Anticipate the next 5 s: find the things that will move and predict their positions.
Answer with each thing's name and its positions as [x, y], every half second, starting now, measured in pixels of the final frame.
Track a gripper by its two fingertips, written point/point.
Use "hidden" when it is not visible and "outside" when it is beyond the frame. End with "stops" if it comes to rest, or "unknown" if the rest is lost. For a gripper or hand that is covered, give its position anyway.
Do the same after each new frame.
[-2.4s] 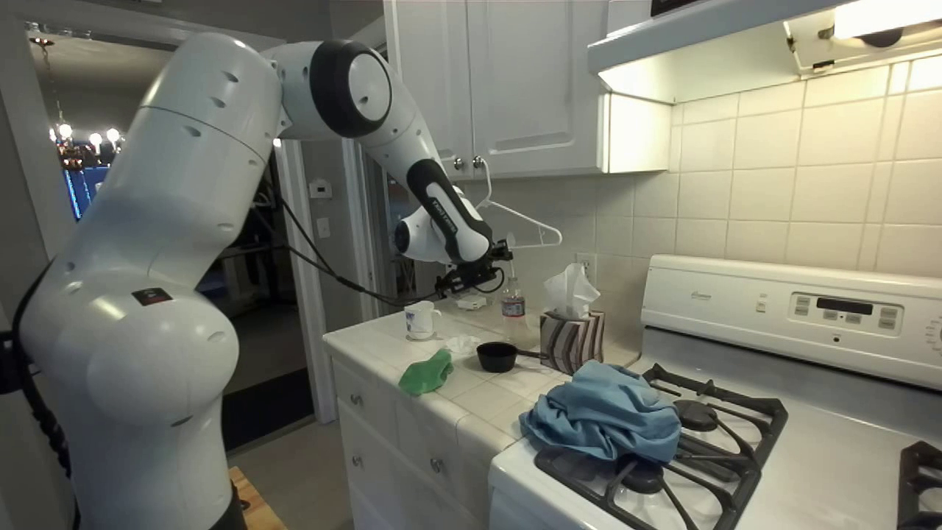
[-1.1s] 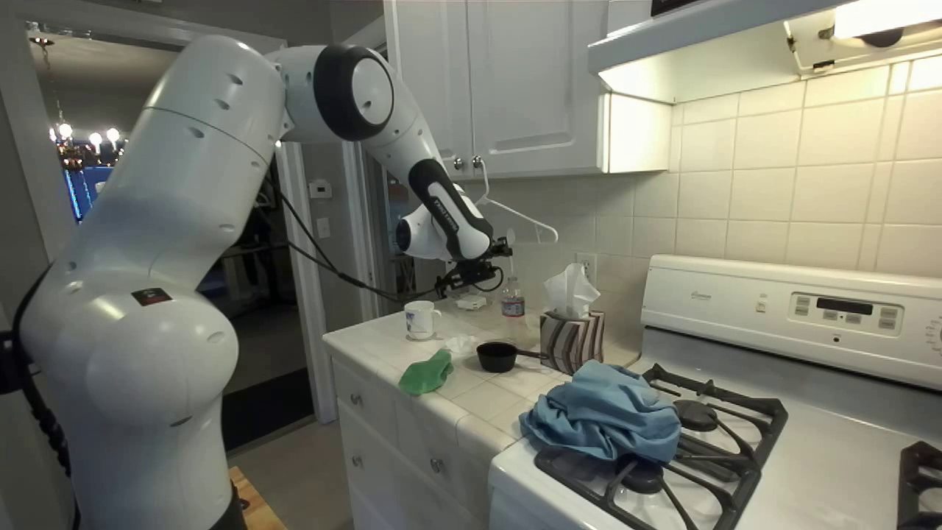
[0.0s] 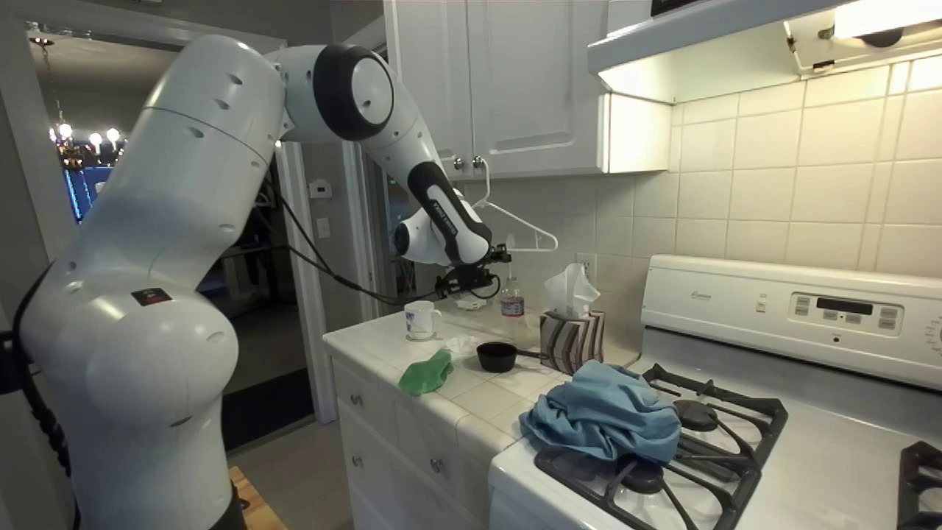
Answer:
white soap pump with tube: [511, 255] [511, 256] [511, 258] [511, 261] [516, 279] stops
gripper: [508, 258]/[506, 259] [512, 259]/[510, 260] [511, 262]/[509, 263] [508, 263]/[506, 264] [513, 263]/[504, 265] [516, 260]/[495, 265] [504, 266]/[478, 270] [499, 280]/[467, 280] [497, 358]/[460, 360] [483, 396]/[445, 400] [490, 326]/[455, 326]

